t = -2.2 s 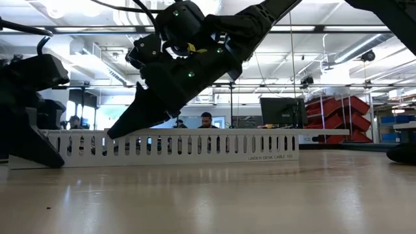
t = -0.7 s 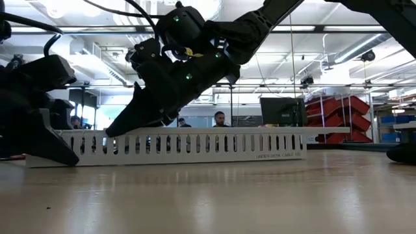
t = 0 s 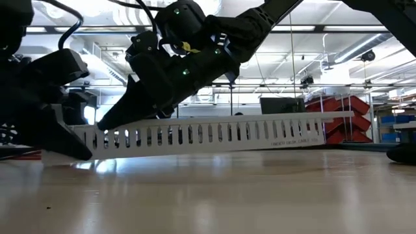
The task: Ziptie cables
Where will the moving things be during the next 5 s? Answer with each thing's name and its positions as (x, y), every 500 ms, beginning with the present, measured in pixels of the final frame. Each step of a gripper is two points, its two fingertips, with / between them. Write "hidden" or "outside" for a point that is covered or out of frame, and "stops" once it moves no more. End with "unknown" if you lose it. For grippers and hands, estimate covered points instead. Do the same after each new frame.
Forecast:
white slotted cable duct: (184, 138) (198, 131) (202, 144) (204, 147) (198, 143) (191, 140) (187, 137) (193, 144) (198, 147) stops
long white duct cover: (225, 120) (224, 112) (229, 130) (232, 131) (224, 129) (216, 126) (211, 122) (214, 129) (217, 132) (210, 132) (204, 132)
left gripper: (90, 157)/(87, 135) (108, 151)/(99, 130) (104, 150)/(103, 131) (93, 161)/(90, 151) (98, 161)/(98, 153) (102, 162)/(107, 155) (104, 162)/(110, 156) (100, 161)/(101, 154) (91, 161)/(90, 152) stops
right gripper: (99, 128)/(101, 124) (96, 123)/(99, 119) (104, 132)/(107, 128) (107, 135)/(109, 131) (98, 129)/(101, 125) (90, 123)/(92, 119) (85, 121)/(87, 117) (88, 131)/(91, 127) (92, 136)/(96, 131) (84, 136)/(87, 131) (78, 135)/(81, 131)

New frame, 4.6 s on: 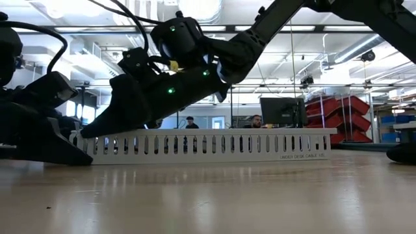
long white duct cover: (209, 132) (203, 132) stops
right gripper: (82, 136)/(85, 131) (76, 135)/(80, 131) (75, 135)/(78, 131) (74, 135)/(77, 131) (73, 135)/(77, 131) (73, 135)/(77, 131) (75, 135)/(78, 131) (80, 139)/(83, 133) (81, 139)/(84, 133) (78, 138)/(81, 133) (73, 138)/(77, 133)

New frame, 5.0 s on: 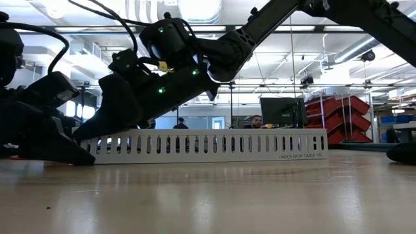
white slotted cable duct: (200, 147) (202, 146) (202, 146) (191, 148) (187, 148) stops
long white duct cover: (200, 132) (201, 132) (202, 132) (192, 131) (188, 131) stops
left gripper: (94, 161)/(92, 152) (97, 161)/(94, 152) (97, 161)/(94, 152) (73, 139)/(84, 130) (85, 55)/(102, 68) (97, 14)/(106, 42) (94, 30)/(89, 59) (91, 42)/(76, 73) (94, 43)/(78, 77) (96, 44)/(79, 81) (98, 49)/(81, 85)
right gripper: (73, 138)/(77, 133) (75, 138)/(79, 133) (77, 138)/(81, 133) (101, 81)/(108, 85) (168, 51)/(174, 57) (235, 50)/(244, 60) (284, 55)/(302, 73) (323, 59)/(348, 84) (326, 59)/(347, 85) (329, 60)/(346, 87) (331, 60)/(345, 88)

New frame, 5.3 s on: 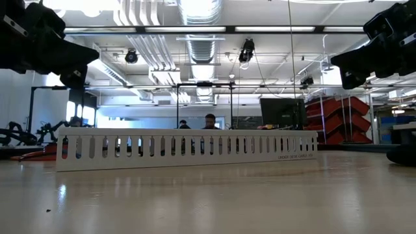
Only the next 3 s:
left gripper: (99, 55)/(82, 88) (99, 63)/(81, 94) (100, 69)/(81, 98) (100, 71)/(81, 99) stops

